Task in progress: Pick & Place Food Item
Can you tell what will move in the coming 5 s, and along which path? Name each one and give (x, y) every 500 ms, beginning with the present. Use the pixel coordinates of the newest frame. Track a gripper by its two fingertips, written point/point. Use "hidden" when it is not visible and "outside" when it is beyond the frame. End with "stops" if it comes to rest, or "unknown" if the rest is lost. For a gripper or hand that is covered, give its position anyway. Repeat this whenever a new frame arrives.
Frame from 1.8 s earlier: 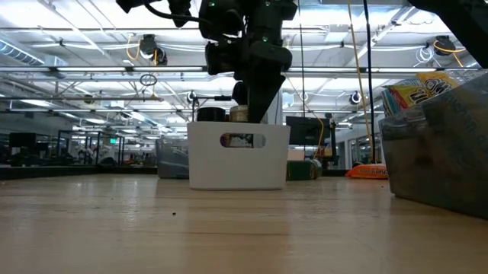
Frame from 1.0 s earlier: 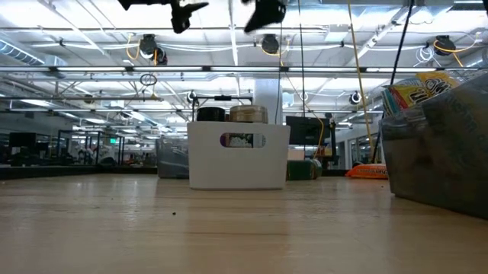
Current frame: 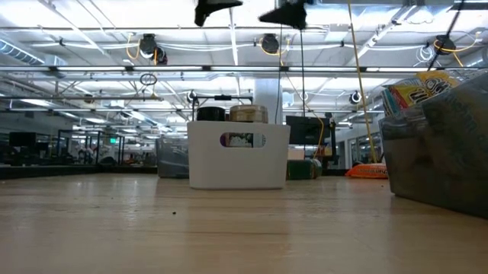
orange ramen packet: (371, 171) (371, 171) (371, 171) (371, 171) (371, 171) (371, 171) (371, 171) (373, 171) (374, 170) (371, 160) (358, 125)
robot's left gripper: (242, 3)/outside (277, 6)/outside (282, 24)/outside (277, 38)/(283, 6) (271, 42)/(274, 12) (269, 29)/outside outside outside outside stops
robot's right gripper: outside/(258, 16) outside/(307, 16) (314, 3)/(313, 40) (318, 70)/(330, 84) (343, 130)/(341, 124) (350, 158)/(345, 149) (358, 166)/(355, 157) (373, 176)/(370, 168) (372, 172)/(371, 168) (367, 154)/(367, 154) (361, 106)/(361, 106)

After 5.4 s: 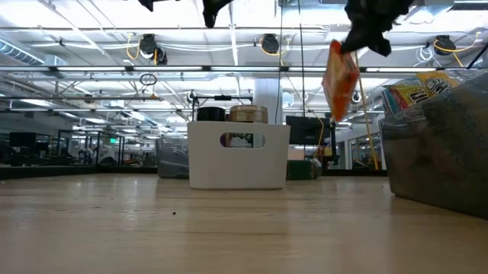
orange ramen packet: (340, 81) (313, 41) hidden hidden hidden hidden hidden hidden hidden hidden (301, 8)
robot's left gripper: outside (245, 18)/outside (261, 20)/outside outside outside outside outside outside outside outside outside
robot's right gripper: (341, 55)/(341, 55) (316, 12)/(316, 12) outside outside outside outside outside outside outside outside outside

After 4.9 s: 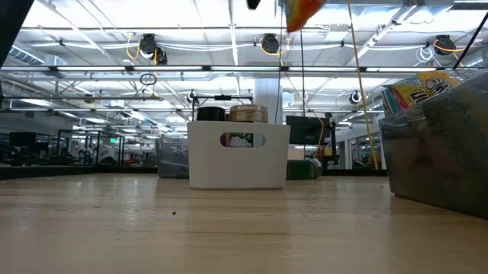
orange ramen packet: (304, 2) (290, 31) (278, 44) (282, 43) (286, 42) (287, 39) (288, 36) hidden hidden hidden hidden
robot's left gripper: outside (280, 5)/(280, 5) (276, 12)/(276, 12) (275, 12)/(275, 12) (275, 12)/(275, 12) (275, 12)/(275, 12) outside outside outside outside outside
robot's right gripper: outside outside outside/(288, 9) (284, 9)/(285, 22) (278, 15)/(280, 25) (280, 22)/(280, 23) (284, 16)/(284, 16) (315, 0)/(315, 0) outside outside outside

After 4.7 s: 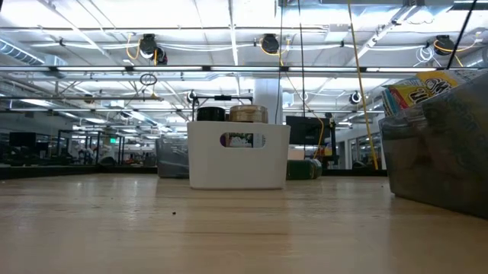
orange ramen packet: hidden hidden hidden (486, 37) (486, 29) (486, 17) (485, 33) (483, 37) hidden hidden hidden

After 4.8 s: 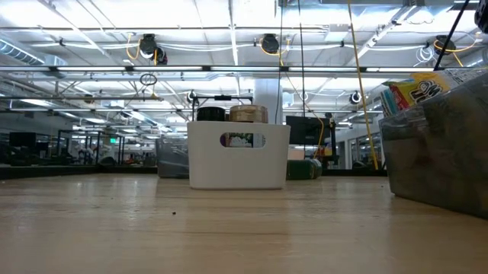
robot's left gripper: outside outside (283, 7)/outside (261, 42)/(265, 29) (264, 45)/(271, 29) (263, 52)/(272, 41) (266, 92)/(275, 82) (272, 99)/(282, 87) (235, 57)/(242, 46) (237, 39)/(244, 26) (238, 36)/(245, 24)
robot's right gripper: outside outside outside (307, 32)/(308, 46) (319, 101)/(313, 105) (323, 136)/(320, 136) (318, 119)/(320, 122) (323, 139)/(322, 141) (320, 127)/(324, 136) (313, 142)/(314, 147) (310, 150)/(309, 152)

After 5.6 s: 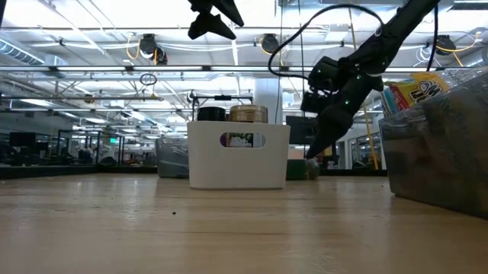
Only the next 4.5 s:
green spice bottle: (300, 170) (306, 170) (306, 170) (306, 170) (306, 170) (306, 170) (306, 170) (307, 170) (313, 132) (319, 53)
robot's left gripper: (236, 37)/(243, 24) (234, 39)/(241, 26) (235, 39)/(241, 26) (235, 38)/(241, 26) (235, 37)/(242, 25) (235, 38)/(242, 25) (235, 38)/(242, 25) (235, 38)/(242, 25) (235, 38)/(242, 25) (259, 19)/(262, 2)
robot's right gripper: (313, 158)/(312, 161) (322, 126)/(319, 135) (302, 95)/(307, 104) (323, 120)/(329, 139) (322, 141)/(326, 151) (316, 164)/(322, 164) (311, 178)/(320, 178) (313, 177)/(319, 178) (324, 139)/(328, 144) (335, 55)/(332, 70)

